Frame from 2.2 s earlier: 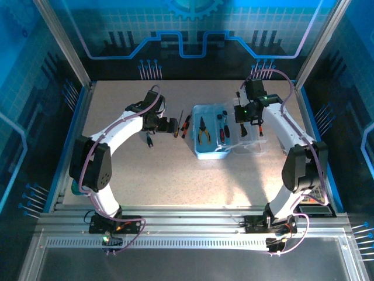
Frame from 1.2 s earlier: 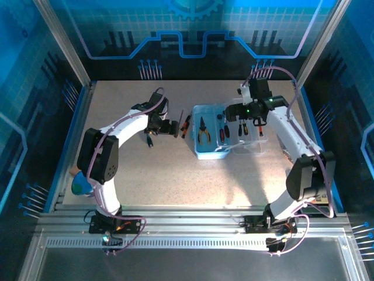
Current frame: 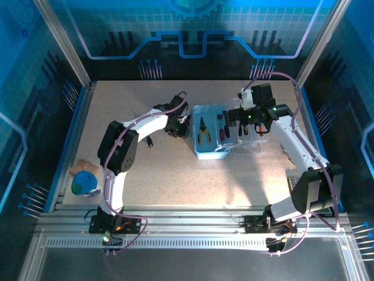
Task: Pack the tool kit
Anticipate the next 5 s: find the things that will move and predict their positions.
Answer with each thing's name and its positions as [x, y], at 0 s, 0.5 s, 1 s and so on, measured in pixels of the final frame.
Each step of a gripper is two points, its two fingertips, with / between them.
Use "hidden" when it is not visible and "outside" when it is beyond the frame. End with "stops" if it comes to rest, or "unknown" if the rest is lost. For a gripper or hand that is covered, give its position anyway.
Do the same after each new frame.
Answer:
orange and black screwdriver: [187, 127] [187, 127] [186, 127] [186, 124] [195, 120] [205, 116] [211, 113] [218, 113] [247, 117] [253, 122] [255, 125]
robot's left gripper: [178, 134]/[185, 135] [181, 135]/[186, 136] [183, 135]/[184, 135] [180, 135]/[181, 135] [185, 126]/[186, 126] [200, 125]/[201, 125] [207, 124]/[207, 124] [198, 125]/[209, 127] [161, 121]/[180, 123] [151, 126]/[171, 127] [150, 127]/[170, 129]
robot's right gripper: [228, 119]/[248, 115] [228, 119]/[248, 115] [228, 119]/[248, 115] [228, 119]/[248, 115] [220, 115]/[238, 114] [205, 108]/[215, 109] [205, 108]/[210, 108] [214, 106]/[215, 106] [248, 113]/[250, 113] [254, 120]/[256, 120] [251, 121]/[257, 120]

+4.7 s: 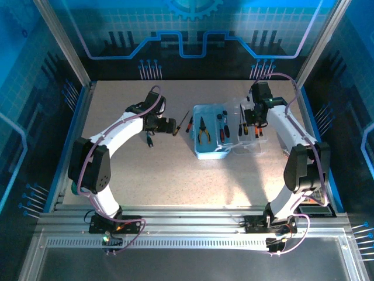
green-handled pliers: [147, 133] [147, 133] [147, 133] [147, 133] [147, 134] [147, 134] [153, 130] [167, 128] [176, 125] [181, 123] [202, 122]
robot's left gripper: [151, 127]/[171, 128] [147, 128]/[167, 129] [133, 134]/[151, 132] [140, 131]/[149, 130] [143, 130]/[146, 129] [145, 132]/[148, 132] [150, 121]/[153, 121] [166, 118]/[168, 118] [173, 115]/[175, 115] [173, 112]/[174, 112] [168, 114]/[177, 112]
robot's right gripper: [253, 120]/[254, 120] [250, 121]/[259, 119] [234, 113]/[255, 109] [230, 116]/[250, 112] [231, 115]/[251, 110] [230, 115]/[250, 110] [225, 116]/[245, 111] [197, 124]/[214, 117] [176, 134]/[190, 126] [174, 130]/[179, 128] [179, 130]/[182, 129]

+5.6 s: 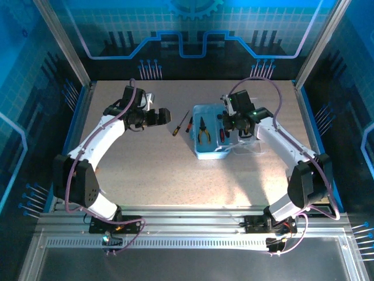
robot's left gripper: [150, 121]/[168, 119] [150, 124]/[168, 121] [151, 125]/[169, 122] [152, 126]/[170, 123] [152, 126]/[170, 123] [152, 126]/[170, 123] [152, 126]/[170, 123] [152, 132]/[170, 132] [160, 132]/[174, 133] [167, 133]/[177, 134] [169, 134]/[172, 134]
robot's right gripper: [227, 122]/[230, 121] [229, 125]/[232, 124] [227, 126]/[230, 125] [228, 127]/[231, 126] [226, 128]/[232, 125] [219, 128]/[231, 123] [209, 126]/[229, 118] stops

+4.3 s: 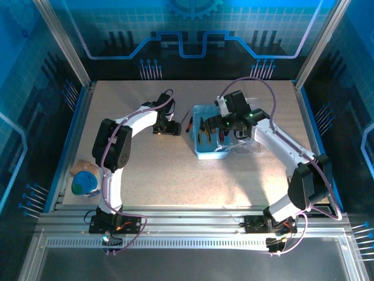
yellow and black screwdriver: [181, 124] hidden hidden [178, 117] [192, 109] [206, 110] [211, 110] [229, 110] [249, 118] [249, 121] [248, 124]
robot's left gripper: [163, 133]/[176, 134] [168, 133]/[176, 134] [169, 134]/[171, 134] [174, 137]/[175, 137] [186, 124]/[187, 123] [201, 130]/[202, 130] [204, 131]/[205, 131] [183, 124]/[198, 126] [162, 129]/[180, 130] stops
robot's right gripper: [209, 125]/[228, 119] [210, 126]/[229, 120] [210, 126]/[229, 120] [208, 125]/[226, 120] [203, 117]/[218, 115] [203, 109]/[211, 109] [206, 109]/[207, 109] [227, 109]/[228, 109] [248, 115]/[249, 115] [247, 119]/[247, 119] [245, 119]/[245, 119]

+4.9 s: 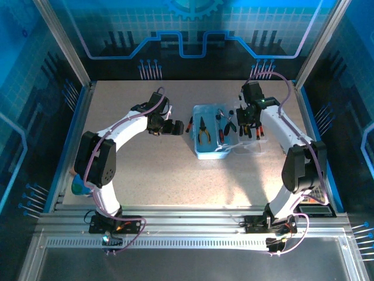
robot's left gripper: [162, 131]/[180, 132] [162, 131]/[180, 132] [166, 136]/[182, 137] [172, 131]/[187, 133] [174, 130]/[187, 132] [174, 130]/[186, 131] [170, 128]/[182, 129] [176, 115]/[189, 115] [177, 114]/[190, 114] [175, 118]/[188, 117] [180, 115]/[193, 115]
robot's right gripper: [245, 118]/[246, 118] [241, 119]/[249, 118] [233, 113]/[254, 110] [233, 117]/[253, 114] stops

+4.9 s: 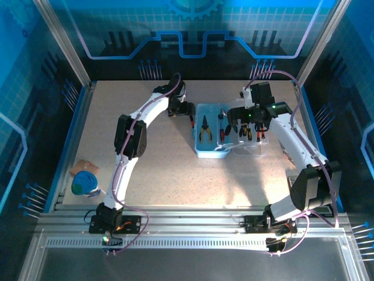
orange and black screwdriver: [192, 119] [193, 119] [192, 118] [188, 114] [182, 111] [180, 110] [185, 109] [194, 108] [203, 109] [205, 109] [243, 107]
robot's left gripper: [179, 115]/[192, 114] [180, 118]/[193, 118] [179, 118]/[190, 120] [175, 120]/[183, 121] [176, 120]/[179, 121] [177, 122]/[178, 122] [179, 119]/[180, 119] [195, 122]/[196, 122] [203, 122]/[203, 122] [204, 123]/[205, 123] [174, 116]/[191, 115]
robot's right gripper: [232, 117]/[252, 114] [232, 119]/[252, 115] [231, 119]/[251, 115] [231, 119]/[251, 115] [231, 119]/[251, 115] [230, 118]/[250, 115] [224, 116]/[243, 114] [208, 111]/[220, 111] [205, 108]/[213, 109] [203, 107]/[205, 107] [241, 104]/[242, 104]

